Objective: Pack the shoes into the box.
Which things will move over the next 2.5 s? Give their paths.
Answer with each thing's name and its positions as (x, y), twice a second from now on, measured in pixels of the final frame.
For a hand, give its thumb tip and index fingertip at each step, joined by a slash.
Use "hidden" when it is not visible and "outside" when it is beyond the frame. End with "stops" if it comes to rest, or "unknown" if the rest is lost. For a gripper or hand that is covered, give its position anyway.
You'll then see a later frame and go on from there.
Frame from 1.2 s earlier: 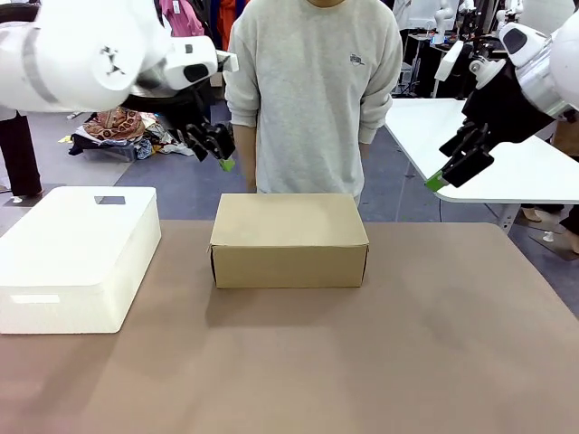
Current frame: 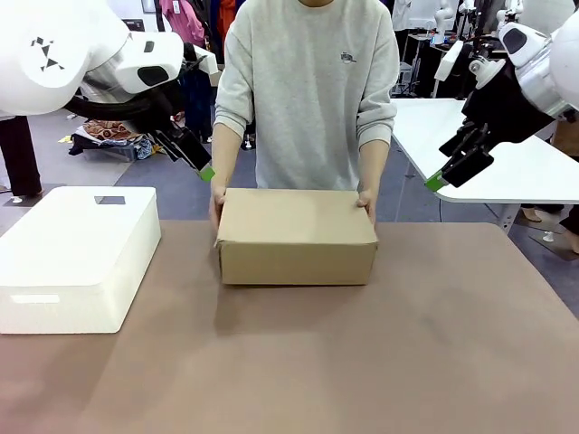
brown cardboard shoe box: (297, 237) (417, 175) (453, 160) (468, 156) stops
hand on the left: (222, 202)/(216, 234) (377, 162)/(393, 198) (418, 161)/(428, 188) (431, 169)/(429, 183) outside outside
hand on the right: (358, 204)/(372, 230) (432, 131)/(438, 145) (435, 116)/(434, 126) (419, 114)/(412, 125) outside outside

